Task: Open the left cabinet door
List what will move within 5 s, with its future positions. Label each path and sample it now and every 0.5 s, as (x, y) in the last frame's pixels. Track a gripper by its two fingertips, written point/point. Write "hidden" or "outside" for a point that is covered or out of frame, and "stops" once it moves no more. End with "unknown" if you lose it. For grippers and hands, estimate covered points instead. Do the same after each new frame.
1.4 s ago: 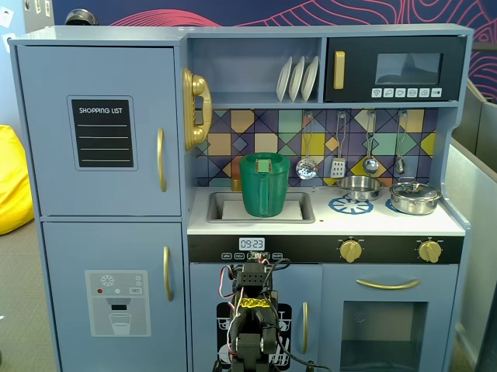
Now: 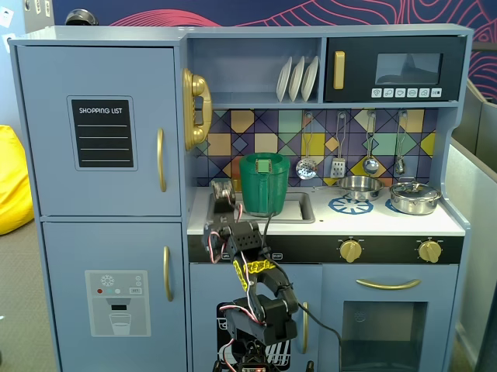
blue cabinet door with shopping list: (102, 132) (102, 132) (102, 132) (102, 132) (99, 135) (96, 138) (97, 137) (93, 140) (75, 146) (71, 147) (71, 147)
gripper: (215, 244)/(215, 244) (186, 186)/(185, 186) (169, 166)/(160, 169) (163, 164)/(154, 166) (141, 169)/(132, 173) (143, 179)/(136, 185) (182, 176)/(175, 179) (166, 179)/(160, 183) (143, 188)/(138, 192) (239, 238)/(236, 238) (255, 306)/(252, 306)

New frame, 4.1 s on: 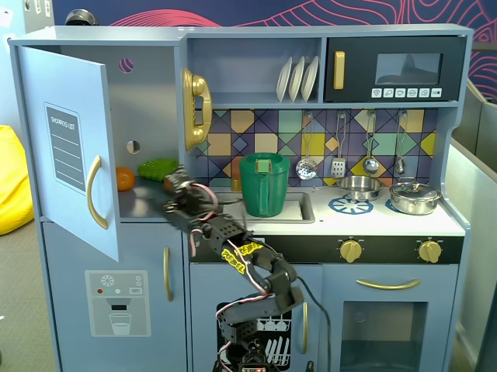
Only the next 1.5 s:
gripper: (165, 190)/(160, 194) (246, 255)/(243, 255) (256, 315)/(253, 314) (260, 333)/(258, 333)

